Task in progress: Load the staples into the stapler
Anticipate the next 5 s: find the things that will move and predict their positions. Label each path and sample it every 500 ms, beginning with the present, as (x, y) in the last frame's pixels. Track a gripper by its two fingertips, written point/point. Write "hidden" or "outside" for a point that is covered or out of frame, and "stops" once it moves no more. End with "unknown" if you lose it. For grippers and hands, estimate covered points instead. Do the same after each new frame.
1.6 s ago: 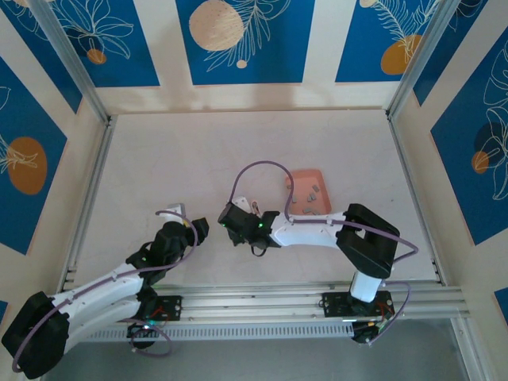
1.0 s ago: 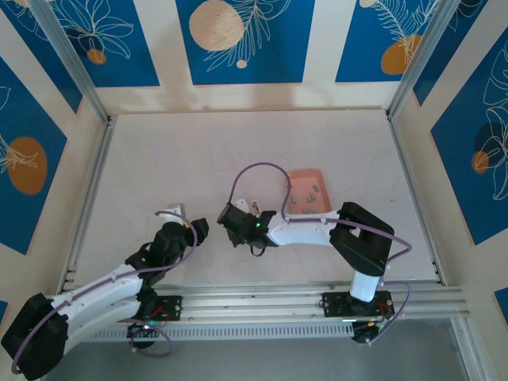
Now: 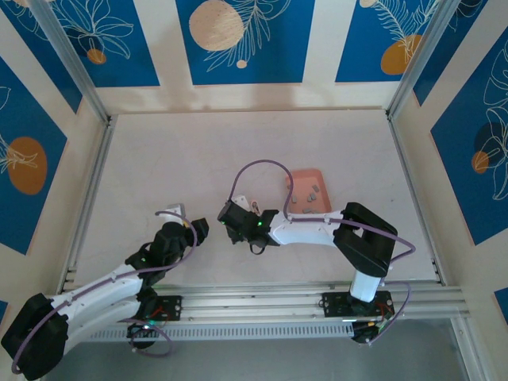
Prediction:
robot's left gripper: (186, 221)/(202, 219) (186, 222)/(202, 219) (186, 222)/(202, 219) (186, 222)/(202, 219) (186, 222)/(202, 219) (187, 222)/(203, 220) (194, 220)/(210, 219) (202, 220)/(217, 220) (219, 210)/(234, 212) (235, 204)/(247, 207) (235, 203)/(248, 208)
robot's right gripper: (237, 226)/(239, 225) (238, 227)/(241, 226) (239, 229)/(242, 228) (240, 229)/(242, 228) (239, 230)/(243, 228) (238, 230)/(244, 228) (239, 223)/(247, 221) (245, 223)/(252, 222) (257, 219)/(266, 219) stops

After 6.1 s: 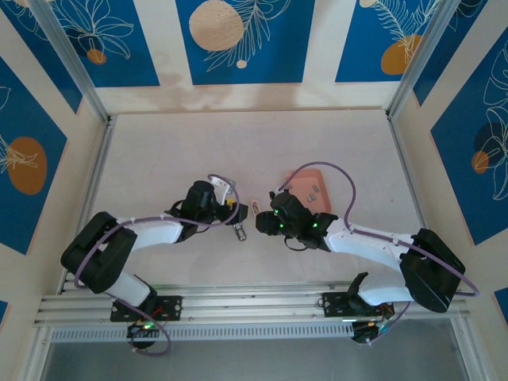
robot's left gripper: (233, 202)/(247, 207) (243, 207)/(254, 214) (244, 216)/(253, 223) (228, 212)/(241, 218) (224, 211)/(237, 216) (230, 209)/(243, 213) (251, 195)/(262, 198) (265, 203)/(273, 208) (268, 210)/(275, 217) (263, 214)/(271, 221) (243, 205)/(254, 211)
robot's right gripper: (259, 220)/(268, 219) (259, 220)/(268, 219) (258, 220)/(267, 220) (247, 224)/(255, 223) (243, 231)/(247, 231) (248, 231)/(256, 231) (266, 225)/(276, 225) (273, 223)/(283, 224) (275, 225)/(285, 226) (274, 226)/(284, 228) (266, 216)/(271, 217)

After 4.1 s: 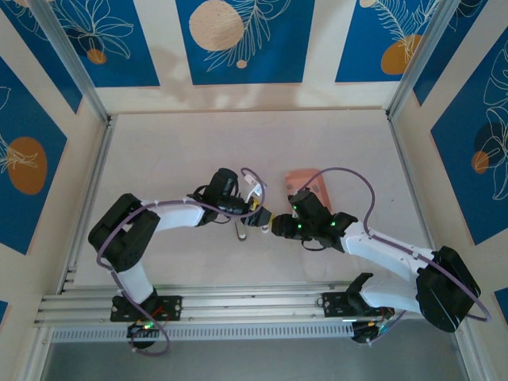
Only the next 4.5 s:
pink tray of staples: (308, 194) (308, 194) (308, 194) (308, 194) (308, 194) (290, 193) (286, 192) stops
robot's left gripper: (268, 211)/(275, 218) (259, 212)/(268, 220) (242, 205)/(253, 211) (238, 205)/(251, 211) (217, 199)/(233, 202) (201, 194)/(219, 195) (151, 188)/(181, 187) (143, 194)/(173, 193) (148, 182)/(176, 183) (146, 181)/(174, 181)
robot's right gripper: (275, 226)/(285, 227) (273, 224)/(282, 225) (266, 220)/(271, 221) (269, 214)/(279, 215) (326, 187)/(339, 193) (294, 189)/(307, 192) (324, 167)/(350, 173) (336, 179)/(363, 184) (325, 176)/(350, 177) (319, 179)/(344, 178)

